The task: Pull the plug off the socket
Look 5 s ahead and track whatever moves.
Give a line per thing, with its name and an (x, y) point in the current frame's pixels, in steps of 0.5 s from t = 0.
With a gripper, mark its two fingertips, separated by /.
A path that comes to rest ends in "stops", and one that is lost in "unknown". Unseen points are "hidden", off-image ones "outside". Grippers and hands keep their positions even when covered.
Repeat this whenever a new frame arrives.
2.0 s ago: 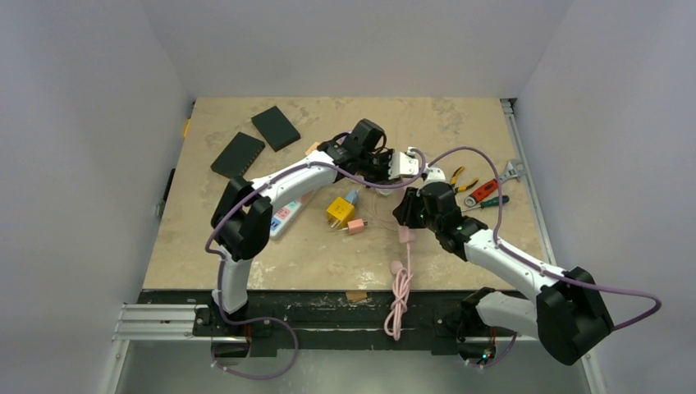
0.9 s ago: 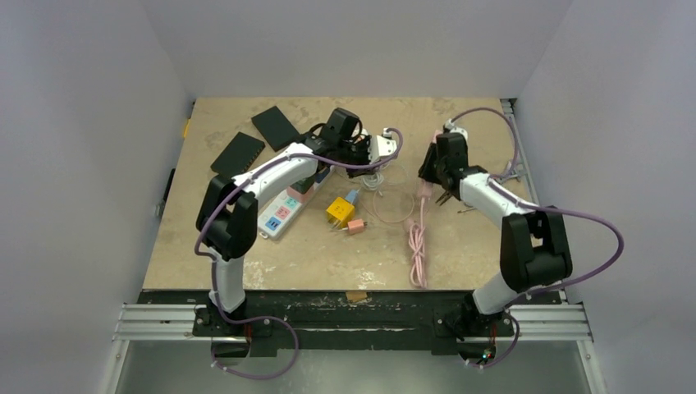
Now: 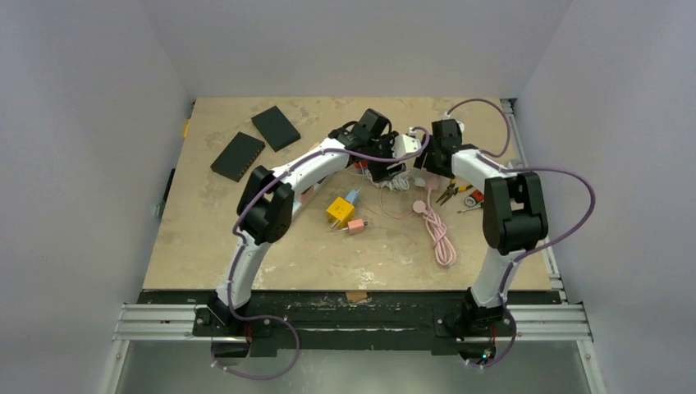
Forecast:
yellow cube socket: (339, 212) (339, 212) (339, 212) hidden (339, 212) (339, 212) (339, 212) (340, 216) (339, 216) hidden (356, 218)
pink charger plug: (356, 226) (356, 226) (356, 226) hidden hidden (382, 219) hidden (382, 221) (384, 221) hidden hidden
robot's left gripper: (388, 159)/(392, 178) (358, 138)/(370, 168) (273, 160)/(299, 180) (249, 174)/(277, 195) (248, 178)/(276, 198) (249, 179)/(276, 199) (246, 179)/(275, 198) (244, 181)/(273, 201) stops
robot's right gripper: (421, 166)/(442, 172) (423, 144)/(448, 152) (338, 192)/(365, 187) (300, 218)/(324, 212) (343, 230)/(363, 229) (406, 213)/(425, 218) (336, 213)/(361, 213) (325, 208)/(353, 212) (331, 210)/(355, 215) (351, 220)/(379, 219) (347, 219)/(372, 217)

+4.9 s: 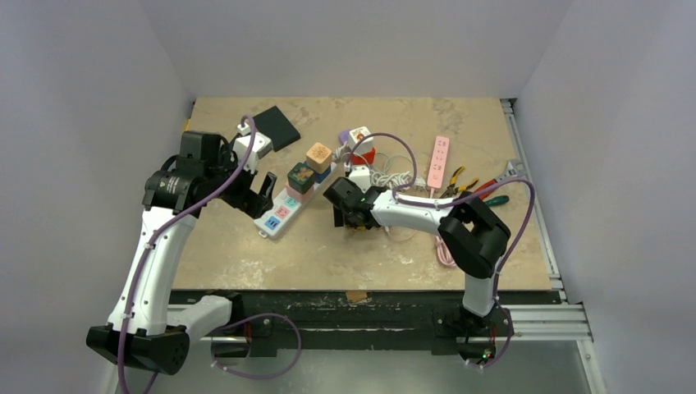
yellow cube socket: (356, 218) hidden (374, 244) (374, 238) (356, 218) (344, 230) (345, 235) (340, 237) (339, 233) (353, 252) (406, 328)
light blue charger plug: hidden hidden hidden hidden (348, 196) (331, 216) (330, 221) (325, 221) (325, 218) (325, 219) (323, 224)
robot's left gripper: (243, 184)/(272, 204) (243, 184)/(272, 204) (244, 185)/(272, 205) (245, 187)/(273, 207) (269, 181)/(286, 215) (312, 203)/(303, 242) (327, 210)/(318, 239) (326, 208)/(322, 235) (331, 204)/(327, 224) (328, 205)/(326, 215) (326, 210)/(324, 221)
robot's right gripper: (346, 218)/(372, 216) (365, 235)/(387, 232) (361, 252)/(385, 240) (362, 243)/(383, 235) (350, 228)/(368, 217) (343, 252)/(352, 239) (345, 248)/(353, 236) (340, 243)/(343, 238) (341, 239)/(339, 238) (341, 235)/(335, 240) (339, 201)/(353, 197)

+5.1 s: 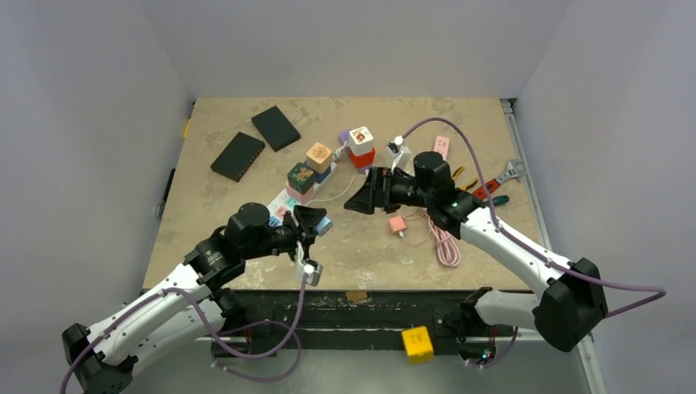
yellow cube socket: (418, 344) (442, 365) stops
light blue charger plug: (323, 225) (325, 231) hidden hidden (345, 251) stops
dark green cube adapter: (301, 176) (301, 176) (301, 176) (301, 176) hidden (301, 176) (301, 176) (301, 176) (299, 178) (294, 185) (287, 196)
tan cube adapter: (319, 157) (319, 157) (319, 157) (319, 157) (319, 157) (319, 157) (319, 157) (319, 157) (320, 160) (319, 171) (317, 188)
pink cube adapter: (300, 192) (300, 192) hidden (300, 192) (300, 192) (300, 192) (300, 192) (300, 192) (300, 192) (296, 198) (291, 208)
dark blue cube adapter: (320, 172) (320, 172) hidden (320, 172) hidden (320, 172) (320, 172) (320, 172) (321, 174) (321, 185) (318, 200)
white cube adapter: (360, 139) (360, 139) (360, 139) (360, 139) (360, 139) (360, 139) (360, 139) (360, 139) (362, 140) (366, 150) (370, 167)
red cube adapter: (362, 156) (362, 156) (362, 156) (362, 156) (362, 156) (362, 156) (362, 156) hidden hidden hidden (373, 193)
purple power strip: (356, 153) (356, 153) (356, 153) (356, 153) (356, 153) (356, 153) (356, 153) (356, 153) (359, 157) (363, 170) (366, 187)
white corded plug: (345, 146) (345, 146) (345, 146) (345, 146) hidden (345, 146) (345, 146) (345, 146) (348, 149) (353, 163) (356, 182)
robot's left gripper: (326, 212)/(323, 223) (324, 233)/(318, 245) (330, 234)/(326, 246) (349, 240)/(345, 256) (352, 203)/(354, 235) (274, 167)/(293, 191) (262, 190)/(282, 208) (257, 185)/(277, 202) (257, 179)/(277, 197) (261, 178)/(280, 196) (292, 177)/(303, 205)
robot's right gripper: (345, 205)/(364, 202) (375, 217)/(403, 215) (389, 209)/(420, 212) (400, 198)/(432, 203) (399, 194)/(431, 199) (377, 184)/(409, 183) (358, 173)/(389, 166) (350, 166)/(377, 155) (358, 167)/(374, 161) (369, 184)/(385, 178) (369, 201)/(386, 194)

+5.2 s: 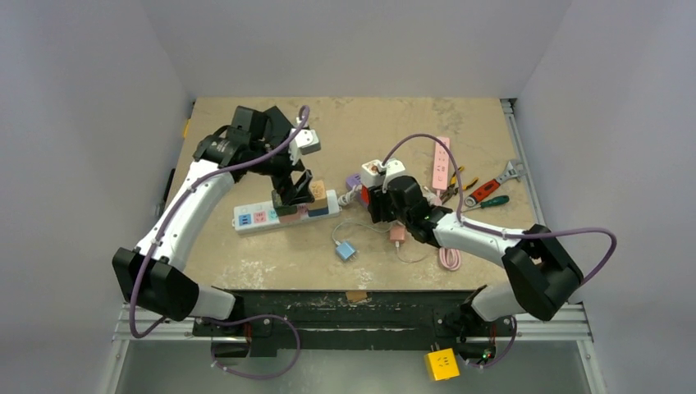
pink charger plug: (397, 233) (398, 241) (400, 245) stops
long white power strip: (286, 211) (288, 215) (290, 216) (293, 217) (296, 216) (299, 216) (301, 215) (298, 214) (286, 207) (276, 201) (269, 200)
dark green cube adapter: (284, 200) (284, 203) (286, 204) (287, 205) (291, 206) (296, 206) (297, 207) (292, 209) (283, 220) (277, 230) (273, 235)
tan cube adapter: (315, 195) (316, 202) (318, 204) (320, 204) (323, 204) (328, 204) (328, 204) (322, 205) (313, 217) (306, 226) (302, 231)
pink cube adapter: (288, 212) (287, 214) (290, 215) (292, 216) (295, 216) (300, 215) (302, 214) hidden hidden hidden (271, 211)
dark blue cube adapter: (318, 207) (318, 212) (320, 215) (321, 216) (325, 215) (330, 213) (333, 212) hidden hidden hidden (300, 207)
white cube adapter: (372, 174) (377, 182) (381, 183) (385, 182) (390, 181) (397, 180) (397, 177) (393, 169) (388, 172) (379, 178) (368, 182)
red cube adapter: (373, 193) (378, 200) (381, 201) (384, 203) (389, 202) (396, 200) (397, 197) (395, 188) (384, 191) (374, 196) (366, 200)
purple power strip: (367, 195) (370, 202) (372, 207) (374, 209) hidden hidden hidden (384, 201) (376, 203) (367, 202) (357, 197)
robot's left gripper: (305, 170)/(314, 199) (333, 175)/(336, 205) (349, 179)/(347, 210) (360, 187)/(355, 217) (364, 194)/(362, 216) (365, 192)/(363, 213) (367, 189)/(366, 209) (354, 182)/(355, 202) (345, 179)/(345, 199) (329, 187)/(328, 209) (323, 171)/(330, 200)
robot's right gripper: (370, 207)/(387, 201) (373, 216)/(390, 210) (377, 216)/(394, 211) (377, 215)/(394, 210) (384, 217)/(402, 213) (384, 217)/(401, 215) (388, 213)/(406, 212) (385, 202)/(402, 202) (380, 202)/(396, 202) (394, 189)/(396, 189) (373, 192)/(394, 189)

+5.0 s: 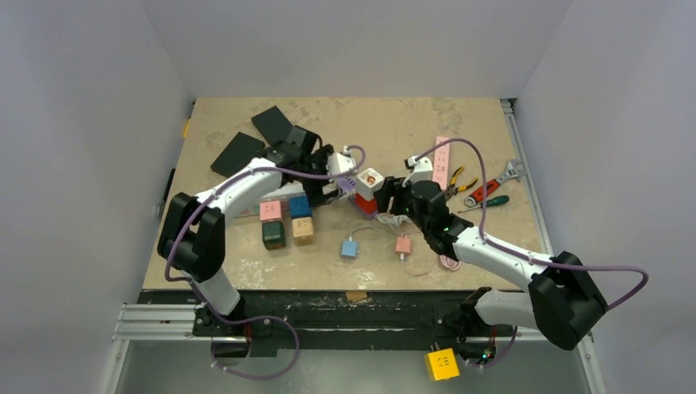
white cube adapter: (369, 183) (367, 181) (367, 181) (368, 177) (377, 176) (394, 195) (403, 193) hidden hidden (361, 235) (361, 235)
red cube adapter: (367, 200) (366, 200) (366, 201) (366, 195) (374, 194) (389, 212) (394, 215) (384, 233) (373, 251) stops
robot's left gripper: (324, 173)/(330, 203) (327, 159)/(336, 182) (333, 152)/(344, 171) (341, 170)/(350, 191) (335, 169)/(346, 189) (335, 165)/(346, 185) (334, 178)/(344, 197) (339, 180)/(349, 200) (339, 179)/(349, 199) (348, 182)/(357, 203) (344, 178)/(354, 201)
robot's right gripper: (374, 193)/(394, 190) (361, 198)/(387, 184) (353, 206)/(372, 194) (357, 197)/(374, 187) (369, 187)/(389, 179) (377, 221)/(396, 218) (381, 216)/(401, 214) (361, 264)/(379, 254) (361, 270)/(388, 254) (372, 193)/(400, 187) (393, 175)/(422, 176)

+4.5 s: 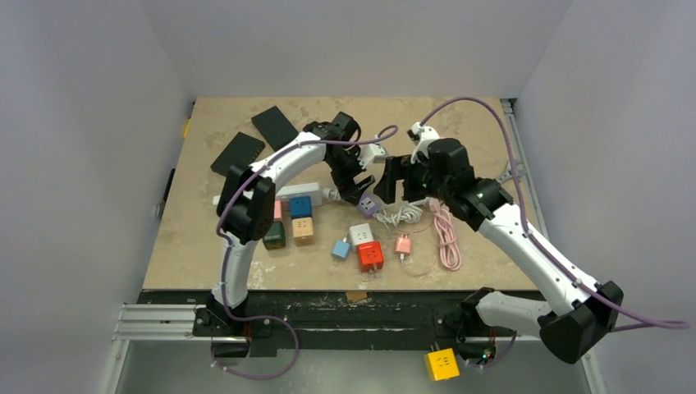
dark green cube adapter: (273, 235) (273, 235) (273, 235) (274, 235) (276, 234) (278, 233) (281, 232) (281, 231) (281, 231) (284, 228) (287, 224)
tan cube adapter: (302, 231) (302, 231) (302, 231) (303, 230) (305, 228) (307, 226) (310, 224) (310, 224) (310, 223) (312, 217) (313, 212)
dark blue cube adapter: (300, 207) (300, 207) (300, 207) (301, 206) (302, 205) (304, 203) (304, 201) (305, 201) (304, 200) (304, 196) (304, 192)
purple power strip: (363, 199) (362, 198) (362, 198) (362, 195) (361, 191) (361, 185) (360, 178) (359, 176) (357, 172) (367, 162) (384, 153)
white corded plug: hidden hidden (352, 192) (353, 188) (353, 182) (353, 176) (353, 169) (353, 167) (349, 162) (345, 154) (343, 153)
robot's left gripper: (349, 182)/(357, 204) (344, 177)/(354, 201) (339, 176)/(352, 190) (342, 191)/(353, 214) (346, 189)/(347, 192) (344, 177)/(345, 179) (344, 172)/(345, 174) (344, 172)/(345, 174) (339, 169)/(340, 171) (337, 154)/(338, 156) (332, 156)/(333, 158)
robot's right gripper: (374, 190)/(401, 184) (393, 176)/(422, 177) (392, 177)/(418, 180) (387, 183)/(413, 187) (389, 177)/(412, 182) (370, 160)/(388, 164) (361, 169)/(369, 176) (357, 180)/(358, 183) (355, 176)/(357, 179) (367, 178)/(371, 181) (388, 149)/(394, 152)

